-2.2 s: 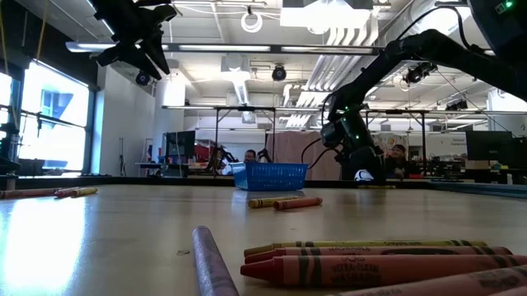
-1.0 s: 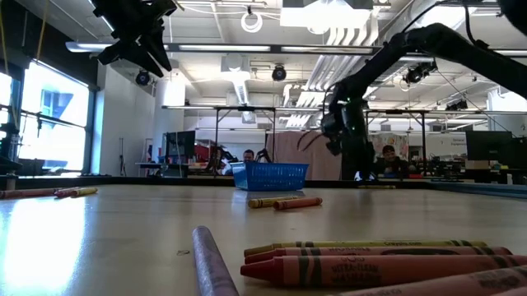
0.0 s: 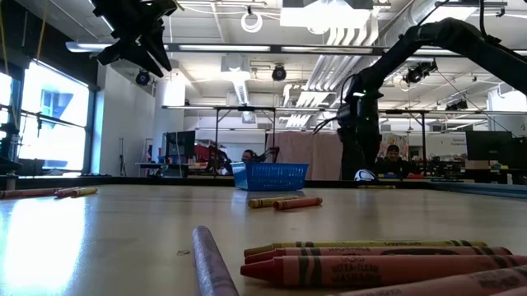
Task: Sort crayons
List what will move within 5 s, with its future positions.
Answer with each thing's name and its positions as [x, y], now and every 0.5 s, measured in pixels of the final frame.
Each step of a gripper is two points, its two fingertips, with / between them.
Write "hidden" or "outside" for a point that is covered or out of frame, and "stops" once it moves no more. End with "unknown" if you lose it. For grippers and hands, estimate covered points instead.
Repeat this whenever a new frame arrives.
robot's right gripper: [368, 167]/[369, 169] [374, 154]/[374, 155] [384, 169]/[388, 168] [392, 183]/[394, 182] [387, 186]/[390, 184] [387, 189]/[389, 188] [388, 188]/[389, 188] [387, 183]/[389, 183] [378, 182]/[381, 183] [363, 184]/[366, 183] [366, 189]/[369, 189]

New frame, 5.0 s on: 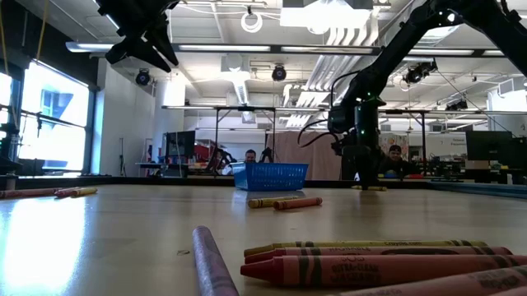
yellow crayon: [369, 187] [370, 188] [391, 142] [416, 83] hidden hidden hidden hidden hidden hidden hidden
robot's left gripper: [171, 71]/[177, 66] [171, 71]/[177, 66] [171, 70]/[177, 65] [166, 74]/[171, 69] [165, 75]/[169, 70] [165, 75]/[169, 71] [165, 75]/[169, 71] [161, 70]/[164, 64] [132, 68]/[134, 60] [117, 56]/[117, 46] [107, 50]/[106, 38]
robot's right gripper: [366, 189]/[369, 189] [369, 189]/[370, 189] [375, 164]/[375, 164] [376, 96]/[376, 96] [524, 54]/[525, 55] outside outside outside [406, 114]/[396, 129] [319, 160]/[310, 163] [307, 160]/[296, 161]

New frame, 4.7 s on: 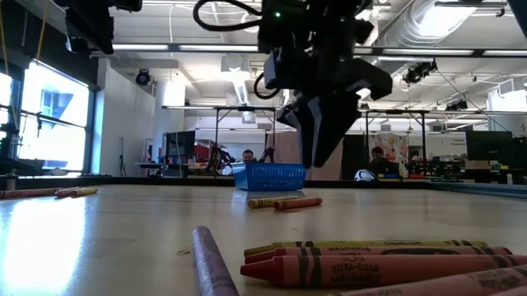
yellow crayon: [273, 202] [273, 202] [273, 202] [283, 175] [292, 147] [298, 131] hidden hidden hidden hidden hidden
robot's left gripper: [111, 52]/[111, 41] [107, 50]/[106, 38] [107, 50]/[107, 38] [109, 51]/[109, 40] [113, 54]/[114, 44] [114, 54]/[114, 45] [125, 61]/[127, 53] [132, 66]/[134, 59] [132, 66]/[134, 59] [79, 84]/[79, 79] [33, 129]/[38, 128]
robot's right gripper: [319, 165]/[310, 168] [297, 171]/[286, 171] [290, 194]/[280, 193] [287, 207]/[281, 206] [270, 182]/[270, 182] [351, 95]/[351, 95] [484, 68]/[483, 69] outside outside outside [490, 76]/[487, 95]

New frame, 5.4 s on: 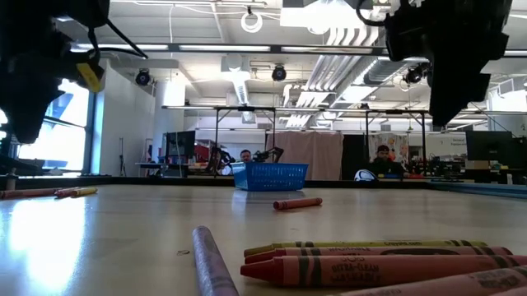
reddish-orange crayon: [30, 193] [30, 193] [31, 193] [32, 193] [47, 171] [155, 123] [239, 119] hidden hidden hidden hidden
robot's left gripper: [25, 140]/[29, 141] [26, 157]/[32, 160] [3, 179]/[12, 187] outside/[5, 207] [8, 181]/[8, 181] [154, 124]/[154, 124] [251, 112]/[251, 112] [257, 136]/[263, 131] [249, 68]/[252, 55] [104, 132]/[114, 128] [79, 167]/[89, 167]
robot's right gripper: [437, 117]/[438, 126] [420, 122]/[419, 130] [425, 123]/[421, 130] [427, 123]/[422, 131] [429, 126]/[423, 133] [406, 134]/[407, 139] [357, 131]/[364, 136] [344, 124]/[350, 130] [346, 125]/[350, 130] [347, 125]/[349, 130] [341, 122]/[343, 126]

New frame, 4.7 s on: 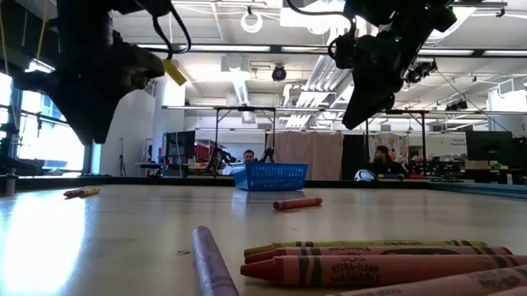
red crayon: [77, 192] [77, 192] [77, 192] [70, 192] [81, 183] [216, 113] [258, 141] hidden hidden hidden hidden
yellow crayon: [90, 192] [90, 192] [90, 192] [100, 192] [123, 192] [147, 192] [167, 192] [184, 192] [199, 192] [211, 191] [214, 191]
robot's left gripper: [88, 143]/[98, 142] [69, 176]/[80, 177] [70, 186]/[81, 187] [58, 193]/[70, 195] [72, 186]/[73, 186] [214, 118]/[214, 118] [259, 137]/[260, 136] [263, 131]/[270, 126] [213, 151]/[220, 149] [207, 170]/[216, 170] [210, 184]/[219, 184]
robot's right gripper: [346, 125]/[348, 129] [341, 122]/[343, 126] [340, 121]/[343, 126] [340, 121]/[342, 126] [341, 121]/[343, 126] [341, 121]/[344, 126] [339, 124]/[342, 128] [338, 129]/[343, 133] [348, 135]/[352, 138] [354, 138]/[358, 140] [355, 138]/[358, 140]

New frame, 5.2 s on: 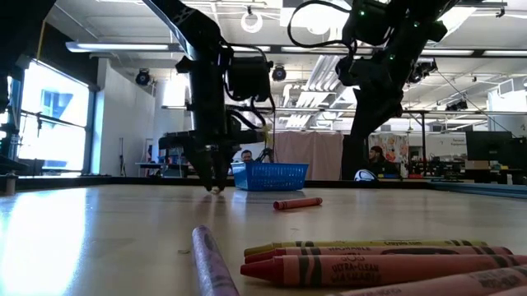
yellow crayon: [215, 191] [223, 191] [220, 191] [244, 111] [263, 67] [271, 59] [275, 54] [289, 56] [291, 57] [380, 56] hidden
robot's left gripper: [209, 189]/[218, 189] [202, 201]/[210, 202] [207, 197]/[207, 197] [242, 115]/[242, 115] [262, 71]/[262, 71] [272, 60]/[272, 60] [276, 55]/[276, 55] [294, 56]/[294, 56] [292, 57]/[292, 57] [282, 72]/[287, 66] [272, 84]/[278, 79]
robot's right gripper: [354, 137]/[358, 140] [354, 137]/[358, 140] [360, 138]/[364, 142] [322, 110]/[327, 117] [282, 47]/[287, 63] [283, 49]/[290, 68] [280, 39]/[286, 59] [280, 39]/[287, 59] [284, 49]/[284, 51] [335, 67]/[335, 68] outside

